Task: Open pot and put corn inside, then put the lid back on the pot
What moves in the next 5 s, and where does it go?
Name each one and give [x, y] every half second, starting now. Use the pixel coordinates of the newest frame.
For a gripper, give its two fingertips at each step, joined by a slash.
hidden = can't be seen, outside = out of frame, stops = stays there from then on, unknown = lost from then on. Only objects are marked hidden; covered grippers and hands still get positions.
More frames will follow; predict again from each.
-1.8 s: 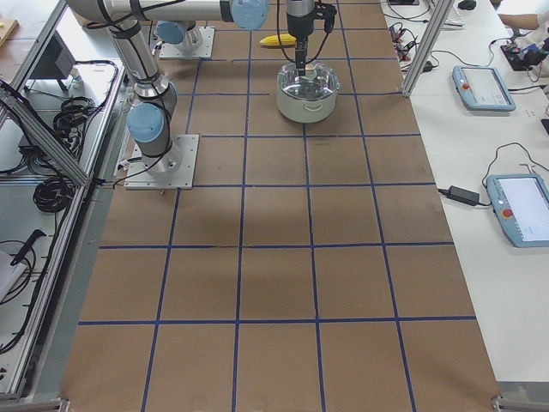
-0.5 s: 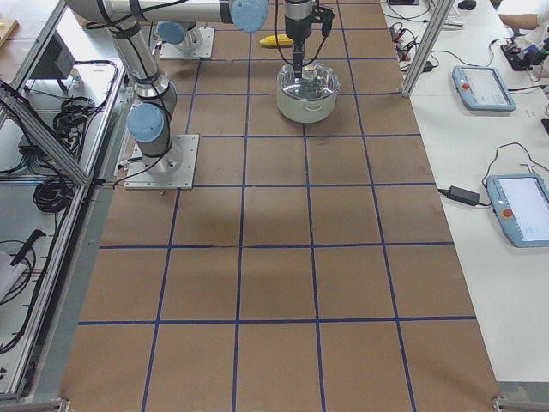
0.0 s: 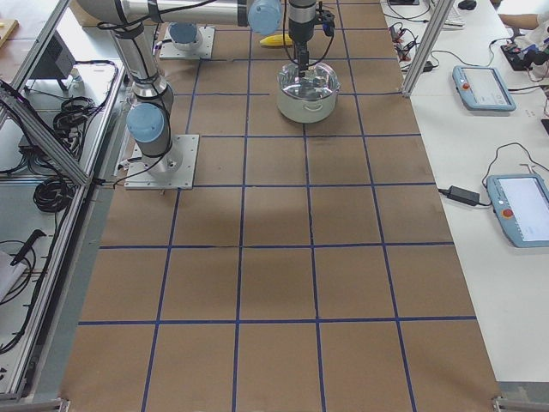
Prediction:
robot's left gripper: outside outside/[290, 10] [285, 5]/[289, 15] [286, 13]/[290, 24] [283, 19]/[287, 30] [284, 31]/[288, 42] [285, 35]/[289, 45] [289, 37]/[291, 42] [290, 33]/[291, 36] [292, 21]/[293, 23] [293, 10]/[294, 13]
robot's right gripper: [297, 60]/[302, 77] [302, 60]/[308, 76] [306, 54]/[311, 70] [312, 55]/[315, 70] [312, 57]/[313, 72] [307, 62]/[308, 77] [306, 64]/[307, 78] [306, 66]/[307, 77] [306, 67]/[306, 75] [306, 65]/[307, 73] [307, 55]/[308, 63]

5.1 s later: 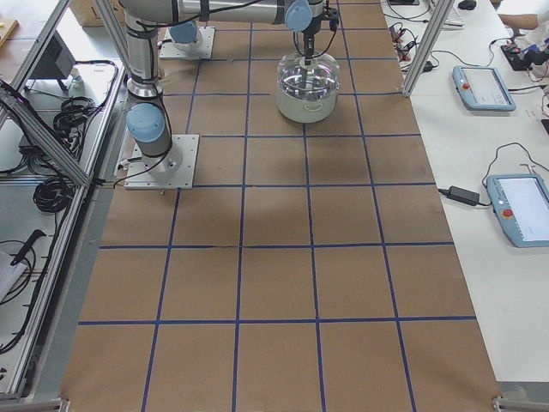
glass pot lid: [309, 71] [296, 64] [287, 60] [283, 62] [278, 66] [277, 68] [277, 68] [276, 68] [276, 67] [276, 69] [283, 71]
yellow corn cob: hidden hidden [289, 10] [298, 27] [308, 47] [312, 61] [312, 70] [311, 78] [309, 85] stops
robot's left gripper: [294, 8]/[295, 11] [297, 2]/[299, 4] [300, 15]/[301, 18] [309, 31]/[310, 34] [322, 51]/[324, 54] [325, 63]/[327, 67] [323, 66]/[325, 70] [323, 69]/[325, 73] [321, 62]/[329, 76] [325, 58]/[330, 72] [332, 39]/[335, 52]
robot's right gripper: [308, 54]/[309, 62] [301, 51]/[303, 60] [280, 42]/[281, 52] [271, 48]/[272, 57] [274, 52]/[275, 61] [274, 52]/[276, 61] [273, 52]/[275, 61] [273, 52]/[275, 61] [274, 51]/[275, 60] [274, 53]/[275, 62] [279, 60]/[280, 69]

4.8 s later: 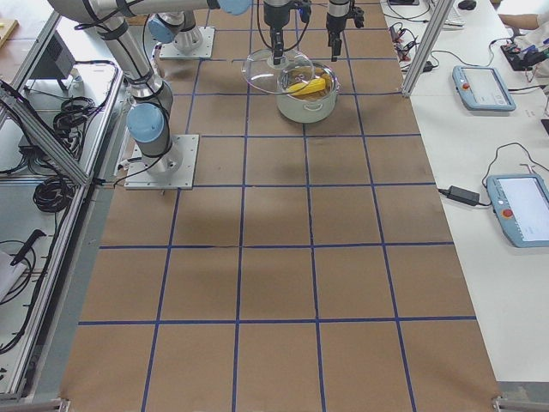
glass pot lid: [278, 71] [292, 72] [306, 72] [309, 74] [310, 75] stops
robot's left gripper: [330, 48]/[334, 62] [326, 23]/[328, 36] outside/[304, 9] outside outside/[293, 2] outside/[294, 10] stops
robot's right gripper: [276, 56]/[277, 65] [286, 63]/[288, 72] [305, 61]/[307, 70] [311, 59]/[313, 68] [309, 62]/[311, 71] [308, 66]/[311, 74] [307, 67]/[309, 75] [305, 67]/[307, 75] [303, 67]/[306, 75] [310, 58]/[314, 73] [320, 59]/[323, 76]

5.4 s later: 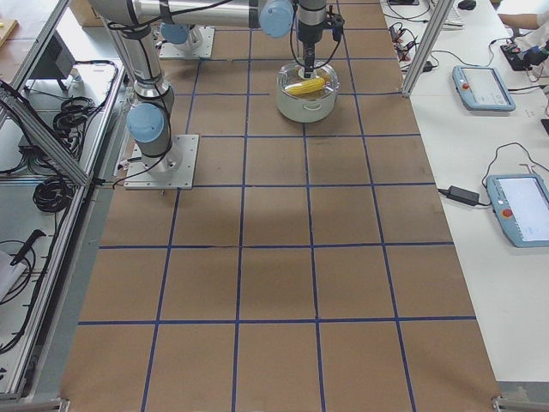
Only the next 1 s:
robot's right gripper: [307, 60]/[308, 78] [285, 55]/[285, 73] [284, 54]/[284, 72]

